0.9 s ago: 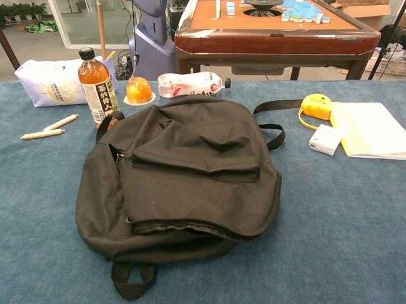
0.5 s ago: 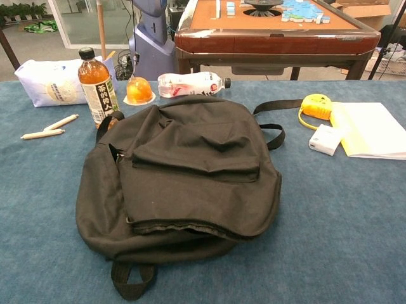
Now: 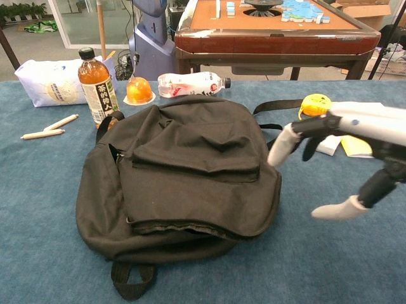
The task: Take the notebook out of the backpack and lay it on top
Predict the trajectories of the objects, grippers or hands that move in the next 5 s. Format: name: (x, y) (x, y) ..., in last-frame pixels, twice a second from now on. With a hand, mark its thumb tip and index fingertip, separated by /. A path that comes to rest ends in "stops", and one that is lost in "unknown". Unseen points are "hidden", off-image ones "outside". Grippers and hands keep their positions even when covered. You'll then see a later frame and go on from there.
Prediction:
brown spiral notebook: hidden hidden hidden (178, 184) (178, 184) (178, 184) (178, 184) (178, 184) (178, 184) (181, 184) (190, 182)
left robot hand: outside outside outside outside outside (106, 198)/(112, 184) (113, 205)/(131, 185) (124, 210)/(163, 176) (129, 212)/(177, 169) (138, 218)/(185, 169) (153, 213)/(188, 175)
right robot hand: (313, 214)/(271, 163) (214, 236)/(164, 163) (211, 220)/(172, 153) (204, 170)/(185, 146) (215, 137)/(208, 122) (212, 133)/(206, 119) (211, 130)/(206, 116) (211, 130)/(206, 117) (213, 133)/(207, 119) stops

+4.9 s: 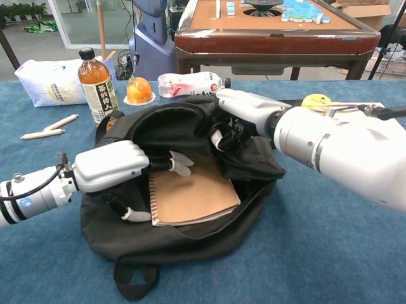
black backpack: (178, 179) (178, 179) (178, 178) (176, 177) (159, 181) (151, 184) (154, 186) stops
brown spiral notebook: (190, 183) (192, 179) (185, 175) (156, 164) (116, 119) (98, 85) (82, 73) (89, 103) (107, 146) (114, 162) (114, 162)
left robot hand: (152, 217)/(190, 174) (158, 200)/(182, 183) (158, 182)/(172, 178) (130, 143)/(144, 134) (76, 64)/(91, 52) (49, 11)/(65, 6) (49, 1)/(65, 0) (87, 39)/(99, 32) (90, 83)/(104, 56) outside outside
right robot hand: (215, 133)/(209, 119) (216, 130)/(210, 116) (216, 125)/(209, 110) (216, 122)/(209, 107) (204, 136)/(197, 120) (191, 173)/(171, 131) (219, 171)/(186, 101) (301, 116)/(263, 31) (375, 96)/(342, 8) outside outside

